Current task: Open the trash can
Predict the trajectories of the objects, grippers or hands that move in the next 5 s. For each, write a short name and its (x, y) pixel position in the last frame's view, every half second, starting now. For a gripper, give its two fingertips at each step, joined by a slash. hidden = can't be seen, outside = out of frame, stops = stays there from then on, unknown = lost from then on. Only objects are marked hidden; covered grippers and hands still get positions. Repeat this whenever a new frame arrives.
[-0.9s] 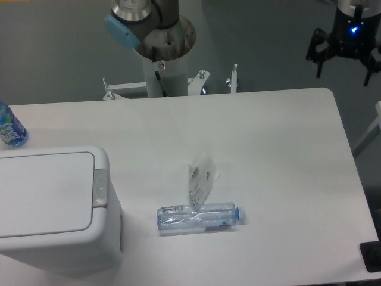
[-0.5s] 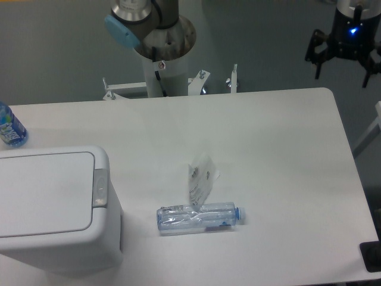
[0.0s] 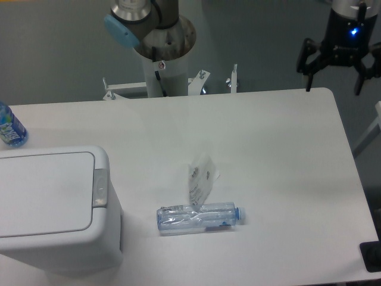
gripper: (356, 91)/(310, 89) (325, 118)/(277, 119) (266, 147)/(218, 149) (240, 155)/(190, 153) (219, 156)/(170, 156) (194, 180)/(147, 178) (168, 187)/(121, 184) (155, 187)/(110, 185) (154, 189)/(109, 186) (154, 190)/(108, 188) (150, 192)/(105, 190)

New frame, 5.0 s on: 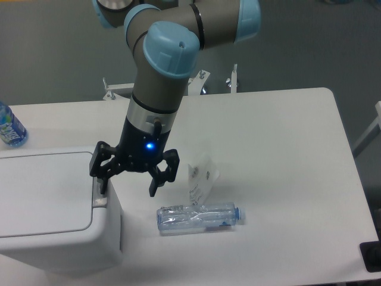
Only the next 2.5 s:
gripper: (150, 192)/(105, 190) (150, 193)/(105, 190) (150, 193)/(105, 191) (177, 192)/(126, 190) (264, 164)/(213, 173) (291, 143)/(243, 145)

